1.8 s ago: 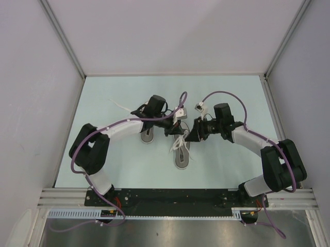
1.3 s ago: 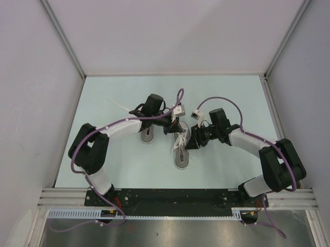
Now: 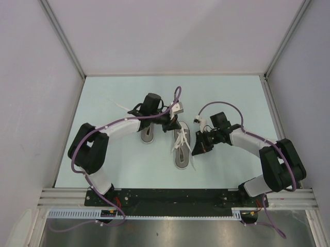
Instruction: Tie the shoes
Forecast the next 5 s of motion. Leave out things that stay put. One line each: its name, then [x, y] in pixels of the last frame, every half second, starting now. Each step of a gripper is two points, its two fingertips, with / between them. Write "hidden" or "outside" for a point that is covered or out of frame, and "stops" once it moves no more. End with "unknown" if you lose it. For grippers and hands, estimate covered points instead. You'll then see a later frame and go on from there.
robot's left gripper: [181, 127]/[181, 127] [181, 129]/[181, 129] [181, 129]/[181, 129] [182, 129]/[182, 129] [183, 131]/[183, 131] [183, 132]/[183, 132] [183, 133]/[183, 133] [180, 130]/[181, 135] [175, 134]/[178, 138] [180, 136]/[183, 139] [181, 136]/[183, 139]
robot's right gripper: [192, 154]/[192, 154] [190, 147]/[194, 146] [181, 139]/[186, 137] [181, 133]/[186, 132] [186, 133]/[189, 131] [185, 130]/[187, 130] stops

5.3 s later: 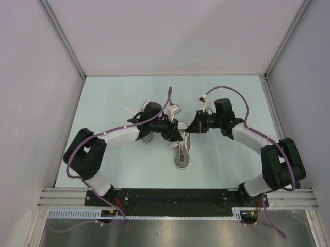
robot's left gripper: [181, 138]/[183, 139] [179, 143]/[179, 143] [175, 147]/[175, 147] [171, 149]/[171, 149] [169, 148]/[169, 148] [169, 148]/[169, 148] [169, 142]/[171, 146] [177, 146]/[180, 151] [178, 148]/[181, 152] [180, 149]/[180, 149] [171, 156]/[171, 156]
robot's right gripper: [185, 131]/[185, 131] [189, 133]/[189, 133] [194, 133]/[194, 133] [199, 132]/[199, 132] [203, 131]/[203, 131] [203, 133]/[203, 133] [196, 133]/[196, 133] stops

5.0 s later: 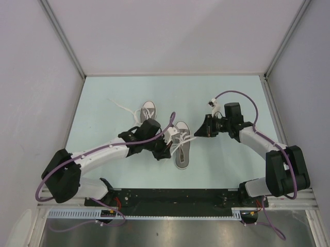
robot's left gripper: [171, 157]/[171, 157] [166, 162]/[166, 162] [161, 166]/[161, 166] [159, 168]/[159, 168] [158, 168]/[158, 169] [158, 147]/[160, 153] [165, 143]/[168, 151] [165, 151]/[165, 151] [163, 151]/[163, 151] [161, 147]/[161, 147] [160, 146]/[160, 146]
robot's right gripper: [194, 135]/[195, 134] [195, 136]/[200, 136] [190, 137]/[194, 137] [188, 139]/[190, 139] [191, 136]/[191, 136] [193, 135]/[193, 135] [194, 139]/[194, 139] [195, 141]/[195, 141] [198, 138]/[198, 138] [199, 136]/[199, 136] [199, 134]/[199, 134]

